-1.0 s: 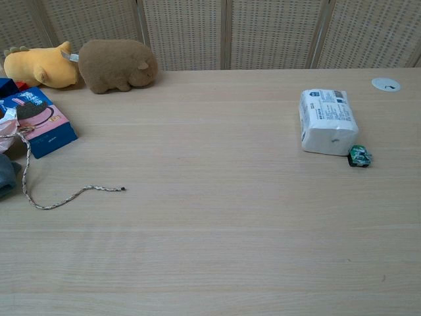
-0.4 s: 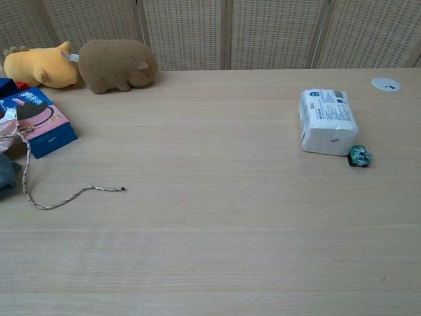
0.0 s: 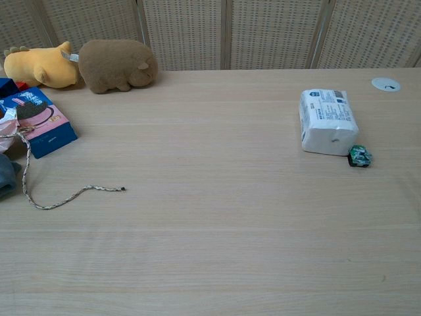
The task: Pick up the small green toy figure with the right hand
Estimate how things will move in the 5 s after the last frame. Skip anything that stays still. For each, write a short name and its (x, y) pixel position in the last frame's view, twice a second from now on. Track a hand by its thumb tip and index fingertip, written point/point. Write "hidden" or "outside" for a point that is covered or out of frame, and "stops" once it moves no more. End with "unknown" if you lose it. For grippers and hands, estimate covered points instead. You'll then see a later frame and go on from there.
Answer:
white tissue pack: (328, 122) (328, 122) (328, 122) (328, 121) (326, 118) (314, 116) (301, 113) stops
grey robot hand: outside (389, 138)/(390, 84) (372, 148)/(374, 96) (354, 161)/(356, 113) (350, 162)/(352, 115) (340, 159)/(341, 115) (335, 159)/(334, 115) (353, 168)/(350, 123) (361, 172)/(357, 135) (364, 172)/(359, 145) (364, 171)/(359, 148)

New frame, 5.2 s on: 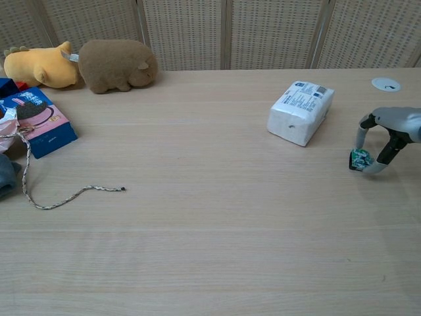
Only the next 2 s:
small green toy figure: (361, 160) (361, 161) (374, 138) (390, 78) (407, 11)
grey robot hand: (364, 171)/(359, 148) (362, 171)/(364, 151) (374, 147)/(380, 129) (390, 89)/(397, 68) (406, 22)/(414, 0)

